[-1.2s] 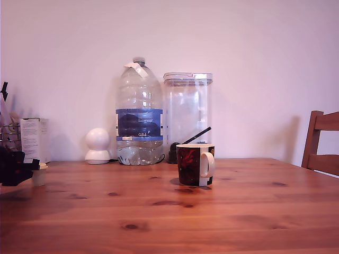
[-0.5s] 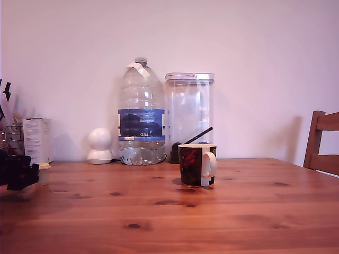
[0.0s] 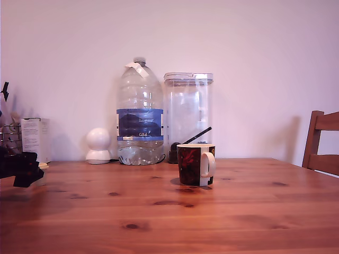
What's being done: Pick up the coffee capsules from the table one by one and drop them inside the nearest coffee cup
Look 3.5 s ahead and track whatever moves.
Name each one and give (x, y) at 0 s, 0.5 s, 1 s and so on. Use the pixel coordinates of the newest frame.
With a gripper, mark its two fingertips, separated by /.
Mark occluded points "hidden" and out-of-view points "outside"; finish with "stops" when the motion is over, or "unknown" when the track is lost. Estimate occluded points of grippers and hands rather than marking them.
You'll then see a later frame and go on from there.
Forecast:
small coffee capsule with cream lid: (40, 175) (40, 175) (40, 175) (46, 173) (51, 171) (57, 169) (73, 135) (88, 102)
black robot gripper: (43, 174)/(24, 173) (51, 180)/(31, 178) (54, 180)/(33, 178) (58, 179)/(39, 176) (63, 177)/(45, 175) (67, 176)/(51, 174) (85, 143)/(66, 141) (102, 111)/(82, 108)

